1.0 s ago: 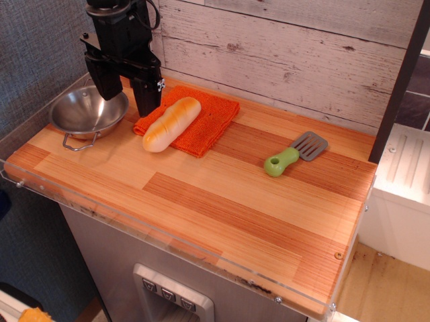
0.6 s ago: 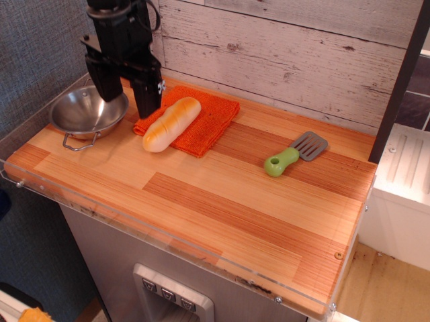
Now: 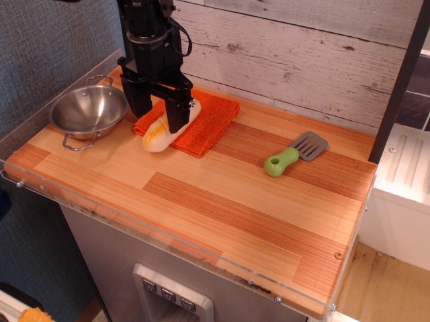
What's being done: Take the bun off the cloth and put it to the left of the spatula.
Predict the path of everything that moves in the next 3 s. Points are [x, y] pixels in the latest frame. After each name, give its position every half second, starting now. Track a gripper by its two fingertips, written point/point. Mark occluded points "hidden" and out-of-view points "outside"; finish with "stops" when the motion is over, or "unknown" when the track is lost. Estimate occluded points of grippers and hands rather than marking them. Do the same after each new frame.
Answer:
toy bread bun: [172, 124] [172, 124] [174, 122] [217, 119] [257, 140] [265, 142] [265, 142]
black robot gripper: [142, 115]/[177, 130] [154, 124]/[182, 137] [157, 123]/[182, 135] [203, 119]/[227, 133] [243, 142]/[267, 156] [241, 139]/[275, 154] [224, 109]/[269, 127]

